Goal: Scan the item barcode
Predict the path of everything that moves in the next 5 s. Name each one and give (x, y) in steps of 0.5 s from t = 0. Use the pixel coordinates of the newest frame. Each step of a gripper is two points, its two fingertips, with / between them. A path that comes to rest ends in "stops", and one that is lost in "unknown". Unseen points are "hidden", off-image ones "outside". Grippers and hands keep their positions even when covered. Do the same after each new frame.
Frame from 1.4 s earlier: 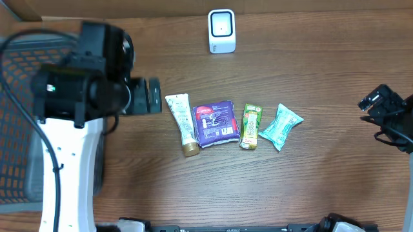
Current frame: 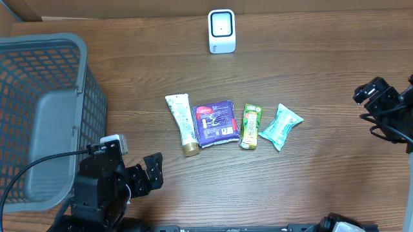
teal wipes packet: (281, 127) (281, 127) (281, 127) (281, 127) (281, 119) (281, 108) (280, 106) stops
robot's right gripper: (356, 91)/(381, 117) (335, 87)/(355, 107) (282, 114)/(287, 117) (271, 133)/(271, 133) (284, 139)/(287, 140) (293, 123)/(316, 134) (278, 108)/(294, 121) (265, 112)/(286, 121) (271, 108)/(295, 111) (269, 114)/(297, 114) (286, 114)/(314, 117)

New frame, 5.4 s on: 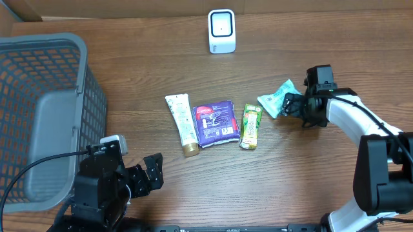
teal wipes packet: (279, 99) (281, 100) (281, 100) (281, 100) (276, 101) (273, 102) (276, 85) (273, 36) (256, 30) hidden (225, 2)
robot's right gripper: (282, 109)/(308, 117) (276, 112)/(298, 122) (291, 85)/(313, 94) (285, 95)/(304, 102) (281, 98)/(291, 104) (282, 105)/(283, 106) (289, 84)/(290, 85) (282, 32)/(283, 33) (266, 10)/(267, 10) outside outside

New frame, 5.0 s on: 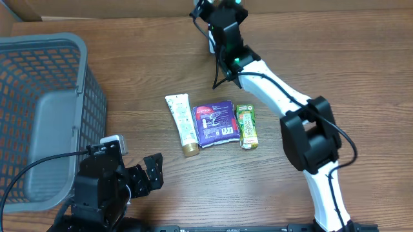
teal wipes packet: (225, 2) (223, 12) (223, 6) (224, 9) (246, 22) (282, 44) (318, 68) (343, 96) (337, 103) hidden (337, 103)
robot's right gripper: outside (226, 13)/(226, 12) (225, 8)/(225, 7) (231, 10)/(231, 9) (221, 23)/(221, 23) (257, 20)/(258, 19) (344, 65)/(344, 66) (355, 100)/(358, 104) (341, 85)/(352, 98) (257, 114)/(273, 117) (245, 130)/(260, 132)

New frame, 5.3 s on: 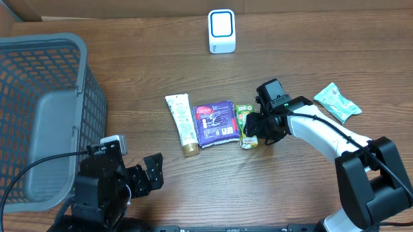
green and yellow pouch: (247, 126) (247, 124) (252, 111) (249, 97) (250, 80) (253, 65) (237, 30) (237, 37) (259, 8) (236, 3) (230, 13)
robot's right gripper: (246, 132)/(261, 134) (253, 131)/(253, 131) (264, 119)/(264, 119) (254, 100)/(254, 100) (256, 88)/(256, 88) (259, 81)/(259, 81) (244, 40)/(244, 40) (243, 50)/(243, 50) (263, 16)/(263, 16) (237, 8)/(237, 8) (238, 22)/(238, 22)

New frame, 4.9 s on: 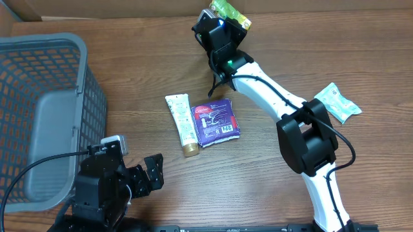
green and yellow pouch: (230, 13) (232, 13) (233, 13) hidden hidden (354, 66) (353, 100) (353, 127) (359, 133) stops
robot's right gripper: (237, 24)/(237, 24) (242, 20)/(242, 20) (240, 24)/(240, 23) (233, 38)/(233, 38) (275, 28)/(275, 28) (357, 71)/(357, 72) (348, 105)/(352, 112) (331, 85)/(346, 99) (245, 84)/(256, 83) (197, 111)/(202, 111) (188, 130)/(193, 129)

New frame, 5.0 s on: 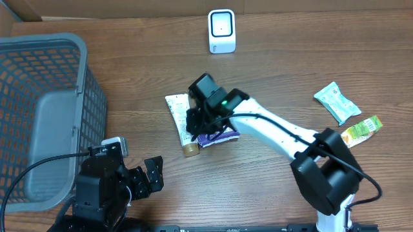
purple liner pack: (216, 122) (216, 116) (224, 101) (223, 96) (220, 95) (222, 94) (233, 77) (244, 60) (255, 40) (266, 4) (244, 0)
robot's right gripper: (188, 130)/(193, 129) (208, 142)/(213, 142) (250, 115)/(257, 115) (232, 93)/(253, 97) (223, 94)/(243, 99) (228, 99)/(235, 101) (235, 104)/(237, 104) (257, 63)/(258, 63) (262, 60)/(263, 60) (276, 9)/(277, 9) outside

